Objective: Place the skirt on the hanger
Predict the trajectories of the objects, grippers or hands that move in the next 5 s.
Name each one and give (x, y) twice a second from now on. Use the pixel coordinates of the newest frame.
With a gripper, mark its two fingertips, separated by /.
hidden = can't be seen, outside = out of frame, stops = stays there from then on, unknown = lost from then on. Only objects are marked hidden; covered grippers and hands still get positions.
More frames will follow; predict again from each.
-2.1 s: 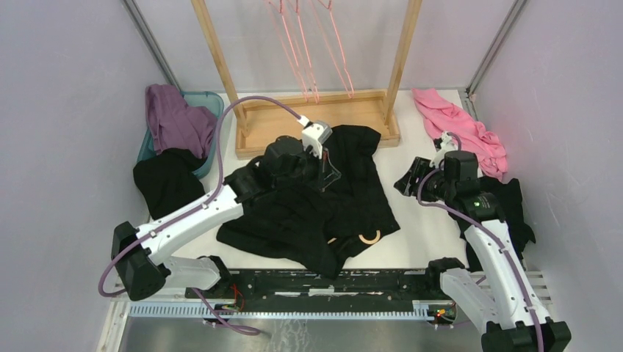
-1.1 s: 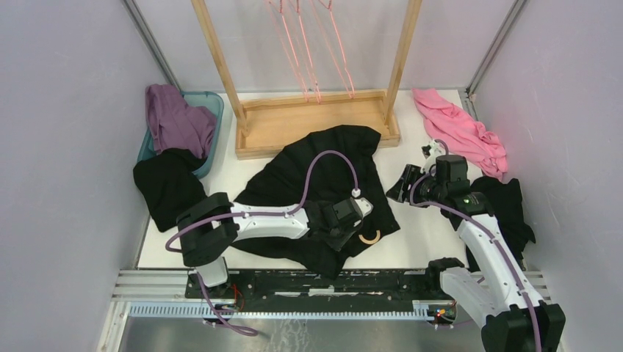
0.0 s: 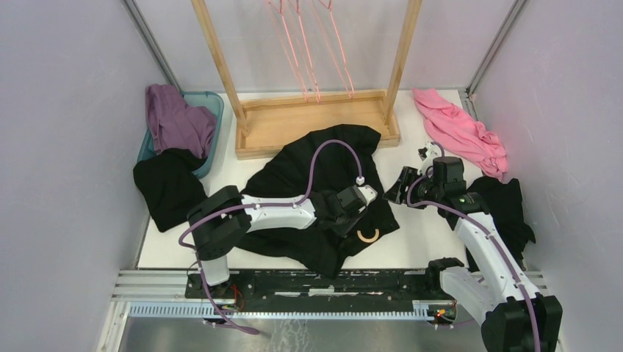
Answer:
black skirt: (315, 201) (317, 199) (315, 196) (312, 190) (313, 183) (311, 174) (297, 169) (293, 172) (291, 177) (289, 181) (287, 183)
wooden hanger: (350, 234) (353, 231) (351, 219) (345, 196) (339, 170) (328, 144) (302, 134) (298, 136) (300, 141) (301, 146) (300, 148)
pink wire hanger: (290, 47) (290, 47) (290, 47) (289, 47) (290, 47) (290, 47) (286, 48) (281, 47) (276, 46) (272, 45) (269, 45)
pink wire hanger: (305, 47) (305, 47) (304, 47) (304, 47) (304, 47) (304, 47) (296, 48) (293, 47) (290, 46) stops
pink wire hanger: (335, 46) (335, 46) (335, 46) (335, 46) (335, 46) (335, 46) (335, 46) (332, 45) (328, 43) (324, 42) (320, 41)
left gripper: (349, 230)/(341, 236) (351, 229)/(343, 234) (347, 218)/(341, 223) (340, 195)/(334, 201) (333, 170)/(328, 177) (323, 146)/(317, 152) (298, 137)/(292, 144) (295, 138)/(290, 145) (296, 142)/(292, 149) (298, 146)/(293, 153) (298, 148)/(292, 154)
right gripper: (384, 196)/(396, 204) (383, 197)/(396, 204) (383, 198)/(396, 205) (384, 195)/(397, 202) (384, 186)/(398, 195) (385, 179)/(399, 189) (385, 176)/(401, 186) (373, 168)/(387, 178) (359, 158)/(371, 169) (344, 149)/(354, 159) (334, 141)/(343, 152)

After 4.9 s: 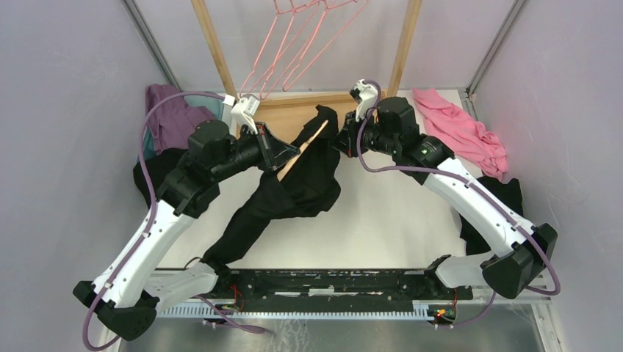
black skirt: (288, 185) (284, 177) (282, 178) (285, 200) (289, 208) (293, 211) (293, 211) (293, 211) (290, 212) (296, 211) (311, 207)
wooden hanger: (303, 150) (289, 141) (292, 148) (330, 190) (342, 202) (343, 202) (343, 202) (342, 202) (340, 202) (343, 193) (354, 180)
pink wire hanger: (268, 45) (272, 46) (276, 47) (276, 47) (274, 47) (272, 47) (270, 46) (270, 46) (275, 47) (279, 48) (285, 49)
pink wire hanger: (285, 45) (288, 45) (290, 46) (291, 46) (290, 46) (289, 46) (290, 46) (290, 46) (292, 47) (293, 48) (298, 48)
pink wire hanger: (320, 41) (320, 41) (321, 41) (322, 41) (323, 42) (325, 44) (329, 45) (335, 45) (333, 45) (327, 45) (326, 45)
left gripper: (300, 150)/(295, 156) (288, 140)/(282, 147) (267, 131)/(258, 145) (227, 121)/(211, 158) (266, 154)/(254, 181) (332, 199)/(326, 206) (334, 197)/(328, 202) (335, 195)/(329, 199) (333, 195)/(327, 200) (328, 188)/(322, 193) (324, 169)/(318, 174)
right gripper: (332, 142)/(341, 152) (343, 137)/(355, 152) (349, 124)/(366, 143) (344, 95)/(370, 111) (352, 132)/(370, 144) (363, 191)/(368, 196) (363, 189)/(367, 195) (362, 188)/(366, 193) (357, 187)/(362, 193) (358, 177)/(363, 183) (367, 163)/(372, 169)

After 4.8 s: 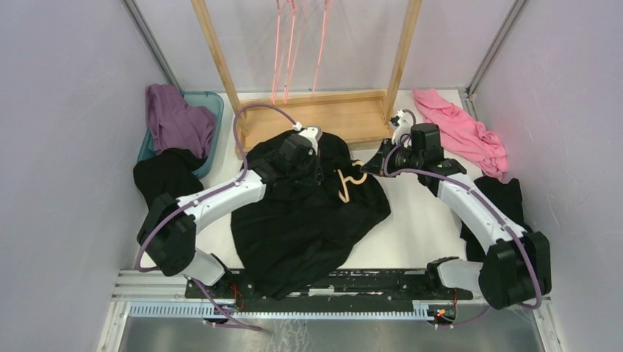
black skirt: (305, 209) (314, 207) (314, 209) (315, 209) (318, 203) (333, 201) (348, 199) (363, 194) (379, 178) (379, 159) (374, 157)
wooden hanger: (348, 183) (356, 180) (353, 182) (352, 180) (355, 173) (363, 167) (371, 162) (388, 159) (404, 139) (399, 116) (391, 113)
pink wire hanger: (293, 48) (300, 48) (303, 47) (308, 45) (309, 45) (309, 44) (309, 43) (305, 41) (302, 41) stops
pink wire hanger: (322, 45) (326, 46) (327, 46) (333, 46) (336, 45) (338, 43) (341, 41) (340, 41) stops
left gripper: (323, 179)/(317, 185) (332, 166)/(321, 174) (346, 170)/(328, 179) (346, 169)/(332, 176) (345, 151)/(338, 158) (344, 135)/(334, 145) (344, 119)/(330, 133) (354, 100)/(340, 114) (370, 88)/(356, 97) (345, 83)/(331, 94) (368, 147)/(348, 161)
right gripper: (361, 166)/(366, 172) (367, 164)/(372, 169) (363, 165)/(367, 171) (360, 162)/(366, 168) (363, 153)/(369, 159) (372, 144)/(378, 151) (380, 136)/(386, 142) (394, 126)/(400, 133) (411, 104)/(417, 112) (404, 81)/(409, 88) (397, 78)/(403, 85)

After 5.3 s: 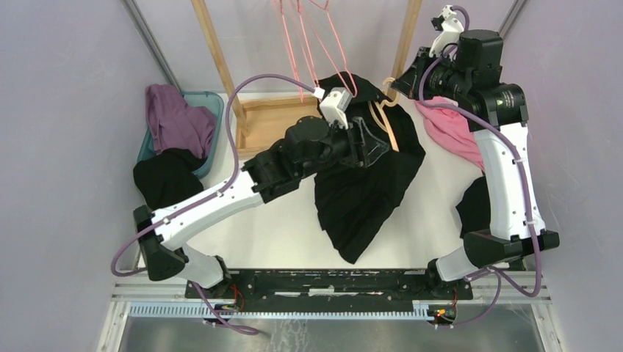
black skirt: (367, 163) (369, 159) (369, 147) (374, 139) (379, 128) (376, 108) (372, 89) (358, 83) (353, 73) (351, 64) (346, 62)
wooden hanger: (386, 118) (389, 118) (390, 114) (393, 112) (395, 100) (389, 73) (383, 46) (367, 38) (358, 30) (347, 16) (341, 12)
pink wire hanger: (289, 47) (283, 48) (283, 48) (280, 47) (275, 46) (270, 46) (266, 45) (263, 45) (267, 45) (272, 45) (276, 45)
pink wire hanger: (304, 47) (303, 48) (297, 48) (293, 47) (291, 46) (287, 46) (284, 45) (282, 45) (284, 45) (288, 45) (292, 45)
pink wire hanger: (335, 45) (328, 47) (324, 45) (320, 44) (318, 42) stops
left gripper: (388, 147)/(367, 165) (403, 133)/(389, 150) (400, 127)/(388, 143) (403, 123)/(391, 137) (403, 112)/(391, 123) (393, 87)/(383, 96) (383, 63)/(374, 69) (371, 46)/(362, 52) (364, 34)/(354, 42) (354, 20)/(343, 31) (348, 18)/(338, 29)
right gripper: (392, 84)/(398, 90) (396, 84)/(402, 90) (397, 82)/(403, 89) (398, 82)/(404, 89) (402, 84)/(410, 95) (412, 89)/(423, 107) (421, 93)/(436, 118) (419, 105)/(433, 130) (414, 116)/(426, 137) (412, 121)/(424, 141) (409, 125)/(421, 145)

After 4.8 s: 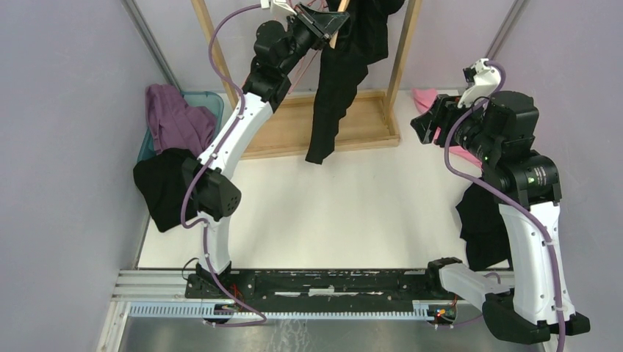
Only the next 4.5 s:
wooden hanger: (342, 12) (340, 13) (342, 16) (340, 16) (337, 21) (335, 21) stops
left gripper: (349, 16)/(339, 27) (347, 21)/(336, 33) (351, 26)/(336, 42) (344, 45)/(324, 63) (314, 89)/(291, 113) (283, 104)/(275, 130) (252, 117)/(261, 147) (238, 135)/(251, 159) (226, 153)/(246, 163) (209, 168)/(242, 159)
right gripper: (411, 123)/(422, 143) (406, 128)/(419, 149) (403, 130)/(417, 151) (397, 136)/(411, 155) (395, 141)/(408, 159) (397, 146)/(413, 158) (399, 151)/(419, 156) (404, 169)/(425, 169) (407, 173)/(436, 174) (407, 156)/(452, 163)

